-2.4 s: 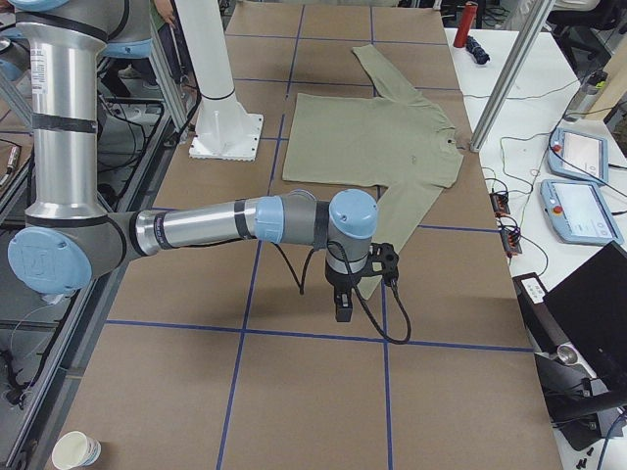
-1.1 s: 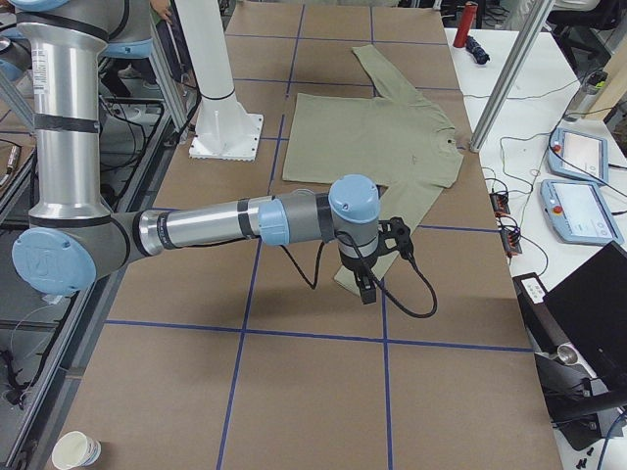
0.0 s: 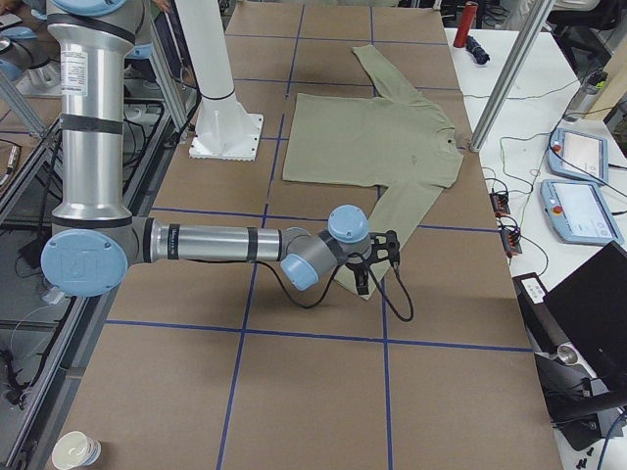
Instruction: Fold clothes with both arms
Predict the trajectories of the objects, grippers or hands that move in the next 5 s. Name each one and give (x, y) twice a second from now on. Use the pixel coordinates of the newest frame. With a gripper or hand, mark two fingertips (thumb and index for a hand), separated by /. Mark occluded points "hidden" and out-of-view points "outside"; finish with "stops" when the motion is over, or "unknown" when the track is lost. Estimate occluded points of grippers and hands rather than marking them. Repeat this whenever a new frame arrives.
bystander's hand: (168, 10)/(166, 14) (168, 10)/(165, 14) (108, 30)/(104, 35) (72, 43)/(66, 48) (72, 43)/(66, 48) (72, 43)/(66, 48) (73, 43)/(67, 48) (73, 42)/(67, 48) (73, 42)/(68, 48) (73, 42)/(68, 48) outside
robot's right gripper: (361, 256)/(365, 285) (370, 270)/(372, 293) (368, 277)/(370, 297) (364, 281)/(365, 300) (363, 284)/(365, 300) (371, 282)/(371, 282) (381, 248)/(381, 248) (403, 185)/(403, 186) (419, 131)/(419, 131) (420, 103)/(420, 103) (399, 92)/(398, 93)

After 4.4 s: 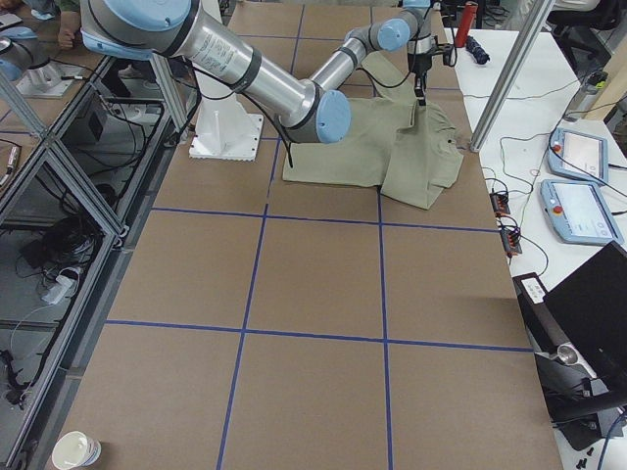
bystander's hand: (73, 42)/(68, 48) outside outside outside outside outside (16, 194)/(14, 204) outside outside outside outside
robot's left gripper: outside outside outside outside outside outside (372, 10)/(364, 18) (364, 27)/(355, 36) (358, 37)/(349, 46) (356, 43)/(349, 49) (355, 46)/(348, 52)
robot's right gripper: (422, 106)/(422, 106) (405, 96)/(405, 96) (393, 82)/(393, 83) (393, 84)/(393, 85) (393, 79)/(391, 86) (403, 82)/(401, 94) (421, 104)/(423, 119) (434, 144)/(442, 162) (434, 160)/(445, 179) stops

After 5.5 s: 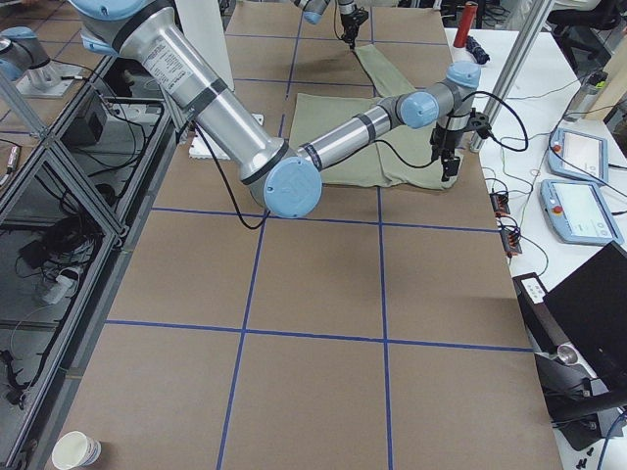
robot's left gripper: (353, 48)/(350, 52) (353, 50)/(353, 50) (374, 46)/(374, 47) (401, 36)/(401, 36) (406, 52)/(406, 52) (395, 98)/(395, 98) (376, 134)/(376, 134) (371, 142)/(369, 147) (379, 124)/(375, 133) (397, 85)/(392, 92) (409, 52)/(400, 59)
robot's right gripper: (434, 161)/(444, 181) (433, 162)/(443, 181) (435, 176)/(446, 196) (437, 202)/(452, 225) (438, 216)/(453, 240) (439, 216)/(454, 240) (439, 216)/(454, 239) (439, 214)/(454, 237) (434, 195)/(448, 217) (420, 159)/(429, 177) (399, 137)/(405, 151)

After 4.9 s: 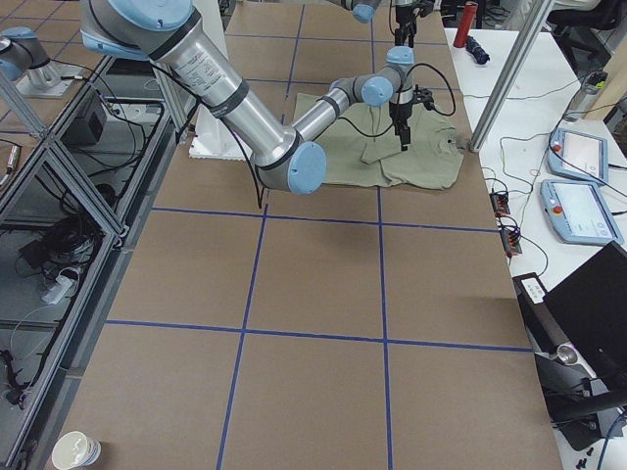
robot's left gripper: (407, 55)/(399, 62) (413, 41)/(403, 48) stops
robot's right gripper: (401, 139)/(408, 154) (385, 131)/(389, 141) (377, 137)/(380, 144) (374, 139)/(376, 145) (372, 141)/(374, 147) (372, 144)/(374, 148) (374, 143)/(374, 143) (380, 143)/(380, 143) (400, 158)/(400, 158) (408, 170)/(408, 170) (405, 163)/(412, 169)

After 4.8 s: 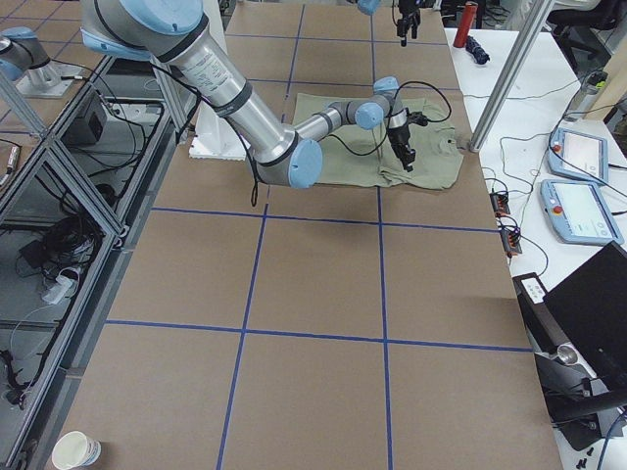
robot's left gripper: (413, 41)/(403, 48) (407, 40)/(399, 47) (379, 44)/(373, 50) (354, 51)/(350, 56) (333, 59)/(330, 63) (317, 77)/(318, 79) (312, 90)/(314, 93) (307, 93)/(308, 96) (303, 94)/(304, 97) stops
robot's right gripper: (408, 169)/(410, 171) (400, 150)/(407, 164) (376, 141)/(375, 161) (339, 144)/(333, 165) (326, 148)/(318, 170) stops

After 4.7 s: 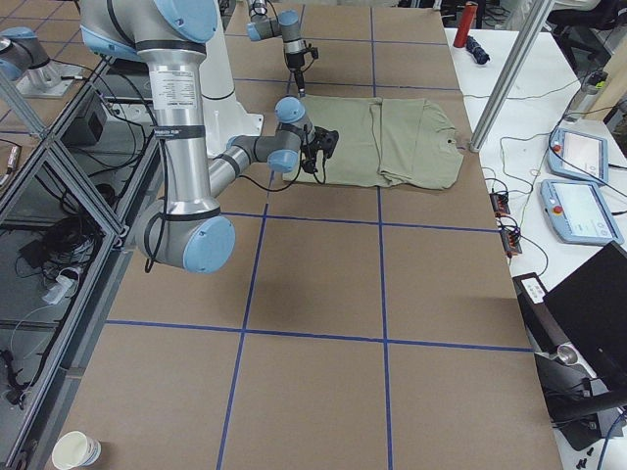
robot's left gripper: (301, 96)/(302, 99) (300, 97)/(301, 99) (300, 97)/(301, 99) (299, 99)/(299, 99) (296, 99)/(296, 99) (296, 96)/(296, 96) (296, 96)/(296, 96) (296, 95)/(296, 95) (297, 95)/(297, 95) (296, 94)/(296, 94) (285, 72)/(285, 72)
robot's right gripper: (325, 149)/(316, 171) (325, 150)/(316, 171) (325, 150)/(316, 172) (323, 156)/(312, 176) (316, 160)/(302, 177) (305, 165)/(290, 181) (298, 168)/(285, 184) (295, 170)/(285, 182) (293, 170)/(285, 180) (289, 175)/(288, 175) (280, 152)/(279, 152)

